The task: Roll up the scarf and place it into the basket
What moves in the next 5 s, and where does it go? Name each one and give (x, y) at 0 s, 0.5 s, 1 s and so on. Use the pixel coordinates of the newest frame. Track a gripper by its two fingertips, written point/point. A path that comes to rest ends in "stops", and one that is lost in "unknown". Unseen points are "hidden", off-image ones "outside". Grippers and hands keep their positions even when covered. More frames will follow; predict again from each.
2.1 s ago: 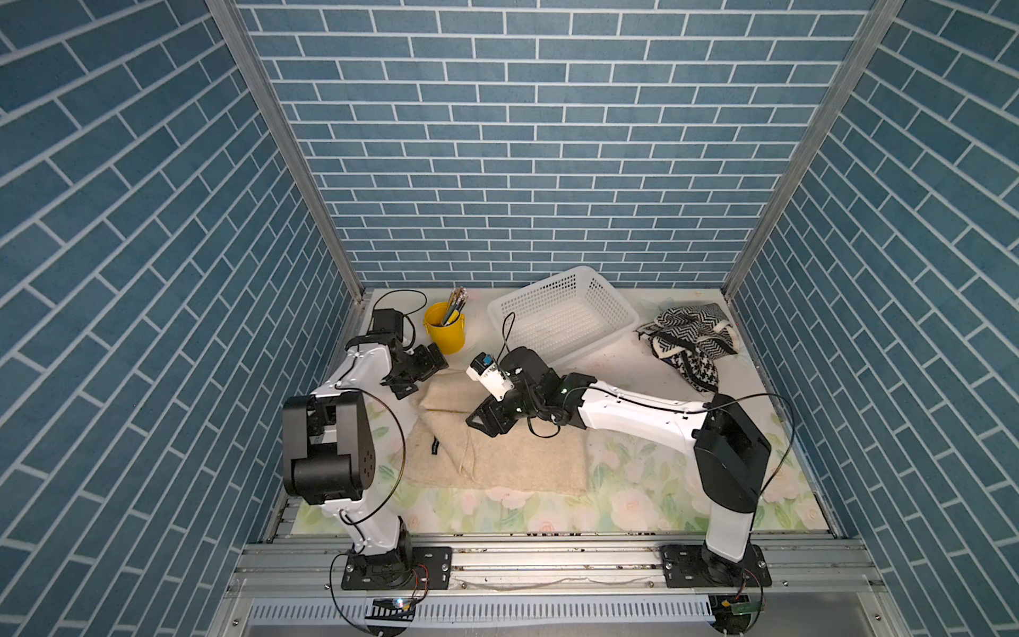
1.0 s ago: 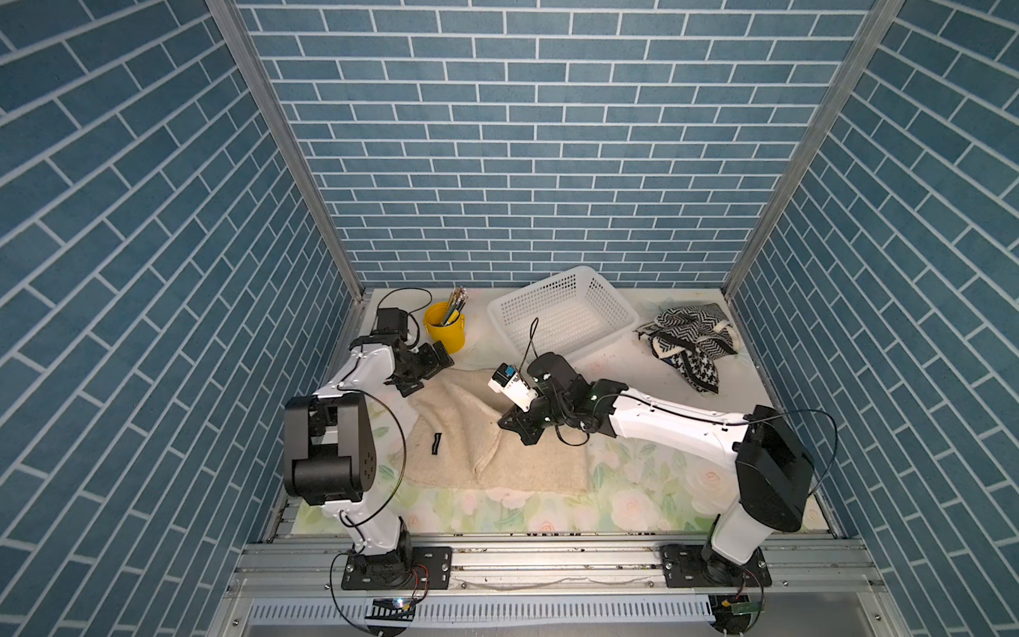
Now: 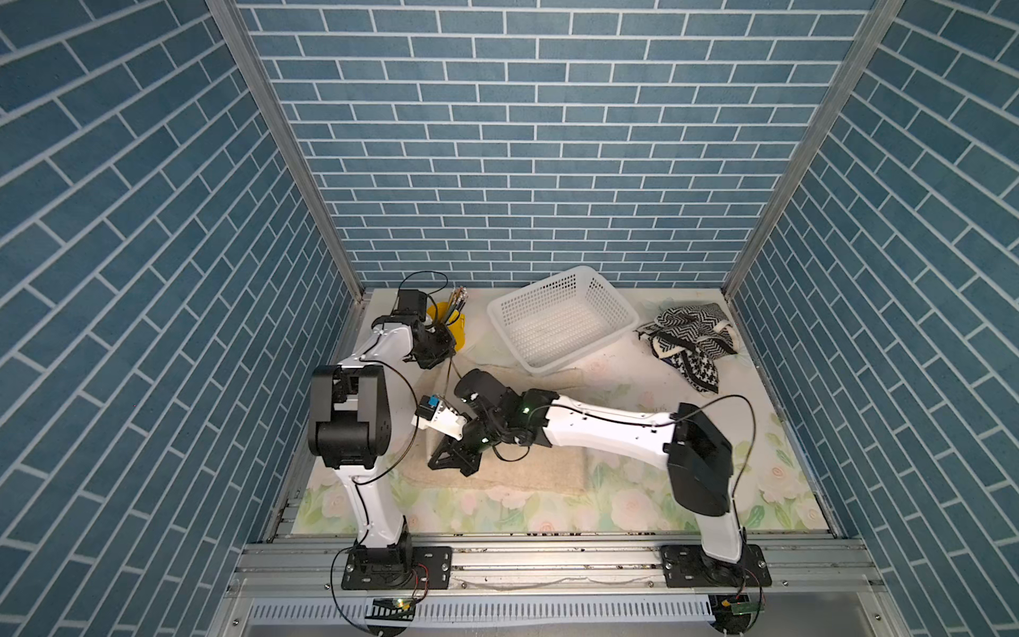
robot's left gripper: (453, 352)/(454, 352) (438, 358)/(439, 358) (408, 355)/(426, 339) (443, 396)/(443, 395) (440, 436)/(440, 435) (413, 435)/(432, 419) (398, 461)/(414, 446) (399, 476)/(410, 464) (398, 474)/(407, 462) (397, 462)/(398, 461) (394, 460)/(395, 459)
robot's right gripper: (430, 466)/(430, 465) (400, 467)/(401, 462) (473, 475)/(481, 458) (535, 446)/(535, 446) (572, 449)/(572, 449) (571, 439)/(581, 434) (582, 439)/(593, 435) stops

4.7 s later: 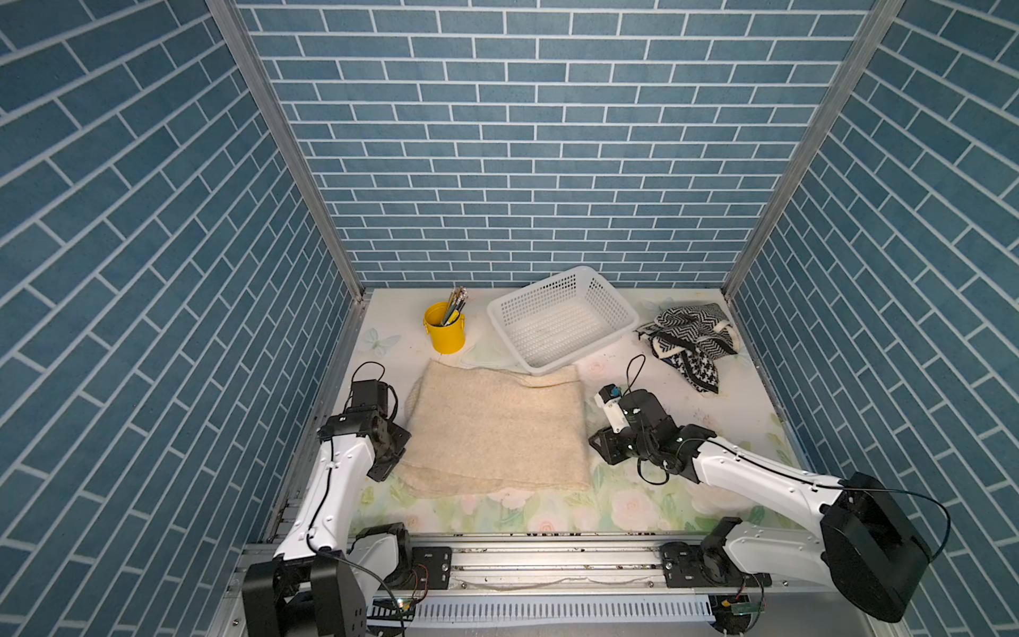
beige scarf: (497, 430) (497, 430) (495, 430) (495, 430) (495, 430) (513, 432) (523, 435) (520, 436) (524, 436) stops
robot's left gripper: (394, 457)/(394, 457) (390, 462)/(391, 461) (385, 474)/(386, 471) (379, 475)/(394, 451) (492, 388)/(510, 378) (573, 400)/(591, 397) (589, 429)/(589, 429) (556, 416)/(557, 416) (574, 427)/(574, 427) (594, 443)/(594, 443) (603, 462)/(603, 462)
robot's right gripper: (590, 441)/(601, 436) (590, 441)/(601, 436) (594, 436)/(612, 432) (573, 441)/(591, 437) (572, 437)/(573, 437) (600, 448)/(601, 448) (610, 441)/(611, 441) (582, 437)/(589, 436) (602, 424)/(617, 425) (642, 442)/(645, 443) (628, 433)/(628, 433)

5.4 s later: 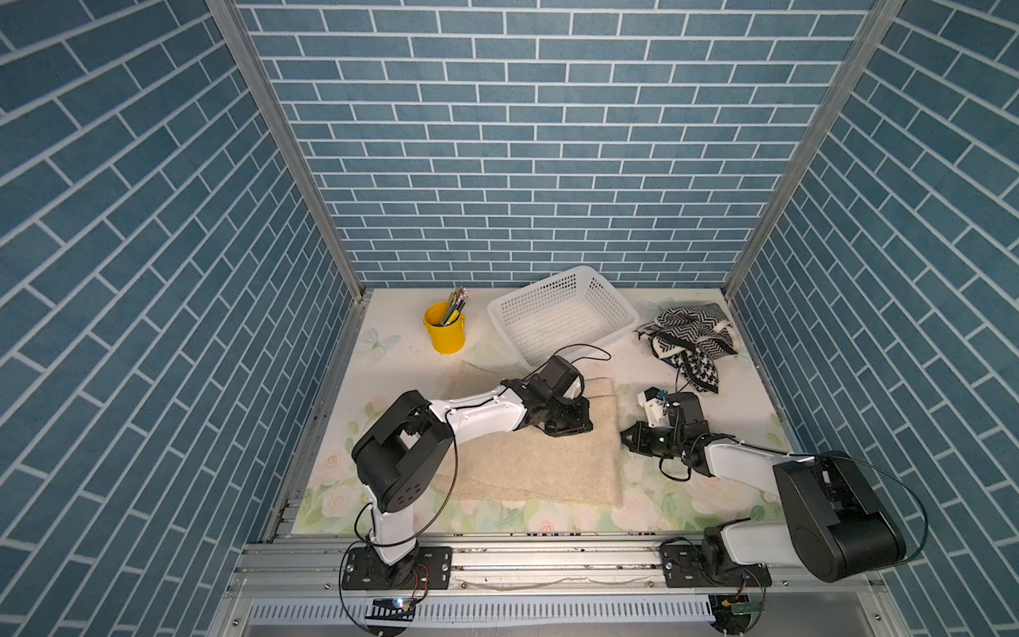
beige scarf: (529, 438) (527, 438) (527, 438) (526, 438) (518, 436) (513, 436) (513, 436) (511, 436) (505, 436) (492, 436) (488, 436)
robot's left gripper: (592, 428)/(592, 428) (580, 440)/(581, 439) (577, 437)/(577, 437) (576, 438)/(577, 437) (543, 410)/(543, 410) (560, 421)/(561, 421) (552, 426)/(553, 426) (548, 427)/(549, 427) (532, 431)/(533, 431) (493, 417)/(494, 417) (512, 418)/(512, 417)
robot's right gripper: (619, 437)/(619, 437) (607, 432)/(607, 432) (618, 428)/(618, 428) (601, 436)/(601, 436) (573, 428)/(573, 428) (560, 430)/(561, 430) (582, 427)/(582, 427) (583, 441)/(584, 441) (558, 432)/(559, 432) (525, 428)/(526, 428) (516, 429)/(516, 429)

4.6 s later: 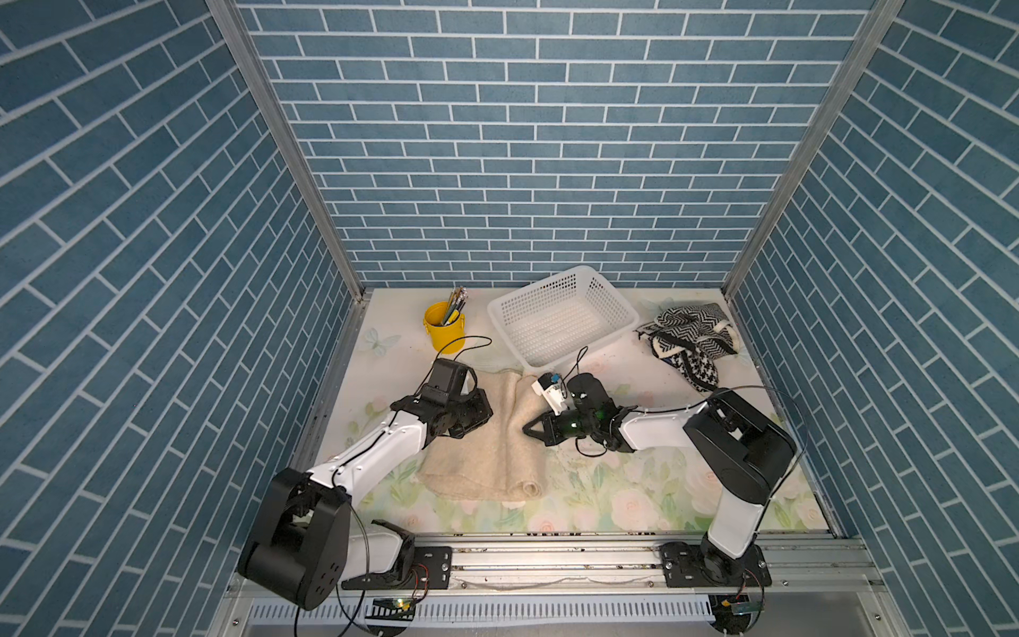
beige scarf: (489, 436) (487, 436) (489, 436) (486, 435) (477, 430) (471, 429) (464, 428) (457, 426) (451, 423) (445, 422) (439, 421)
robot's left gripper: (491, 413)/(492, 413) (515, 421)/(516, 420) (507, 423)/(507, 423) (499, 425)/(499, 425) (469, 408)/(471, 407) (480, 407)/(481, 406) (466, 418)/(467, 417) (446, 422)/(447, 421) (427, 430)/(428, 429) (411, 407)/(412, 406) (430, 412)/(431, 411)
robot's right gripper: (524, 431)/(524, 430) (516, 429)/(516, 429) (541, 432)/(541, 432) (529, 432)/(529, 432) (500, 424)/(500, 424) (482, 421)/(482, 421) (503, 426)/(504, 426) (501, 428)/(501, 428) (465, 417)/(465, 417) (455, 420)/(456, 420) (449, 416)/(449, 416)

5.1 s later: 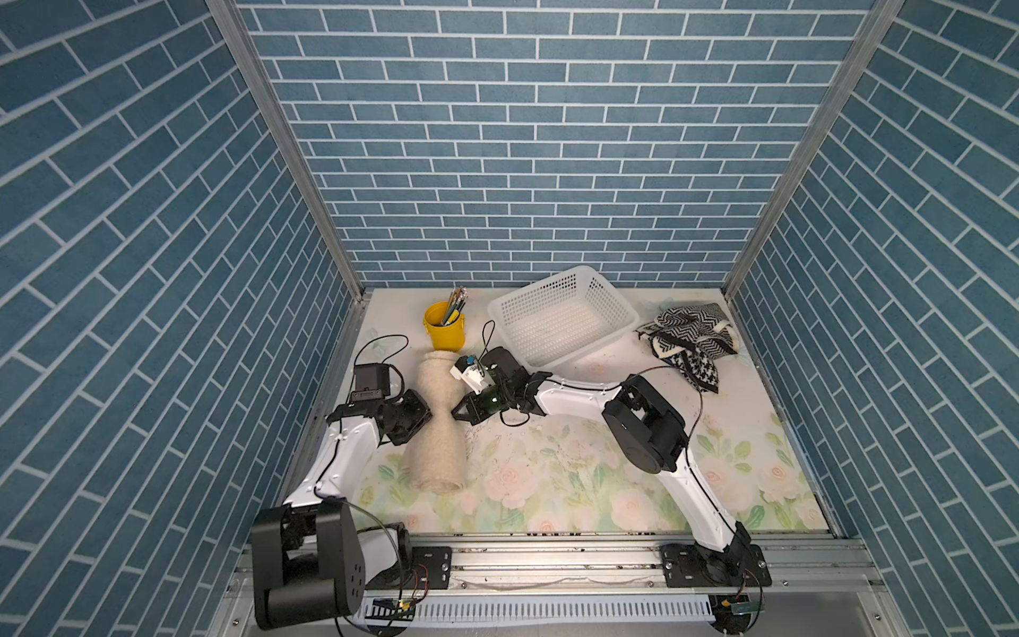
beige scarf: (438, 420) (432, 420) (429, 420) (431, 419) (444, 413) (486, 366) (538, 290) (548, 295) (558, 301) (567, 307) (569, 307)
robot's right gripper: (450, 417)/(450, 417) (461, 425)/(480, 416) (435, 419)/(451, 416) (421, 419)/(426, 419) (435, 421)/(437, 420) (482, 346)/(484, 346) (538, 288)/(538, 289) (561, 284)/(561, 287) (572, 276)/(572, 287) (580, 282)/(581, 306) (628, 282)/(629, 304)

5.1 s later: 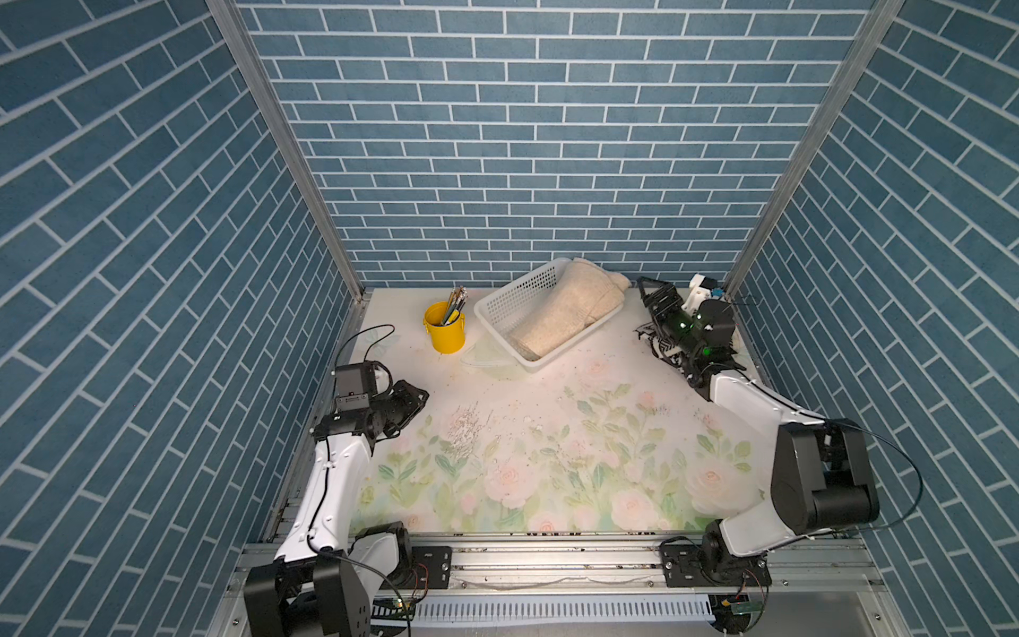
black and white patterned scarf: (689, 339) (689, 339) (680, 342) (538, 357) (549, 397) (541, 417) (561, 379) (589, 326) (557, 325) (545, 291) (584, 272)
robot's left gripper: (420, 403)/(428, 395) (438, 398)/(465, 379) (435, 397)/(463, 376) (367, 363)/(394, 333) (371, 365)/(396, 336) (367, 355)/(393, 327) (378, 356)/(403, 330) (480, 370)/(502, 371) (488, 367)/(512, 372) (510, 385)/(538, 400) (581, 425)/(618, 449)
robot's right gripper: (639, 279)/(648, 301) (676, 316)/(711, 333) (671, 331)/(672, 331) (535, 328)/(536, 327) (537, 334)/(537, 332) (479, 368)/(480, 366) (455, 357)/(455, 355) (599, 241)/(600, 240) (536, 231)/(537, 230) (509, 179)/(510, 178) (609, 112)/(611, 112)

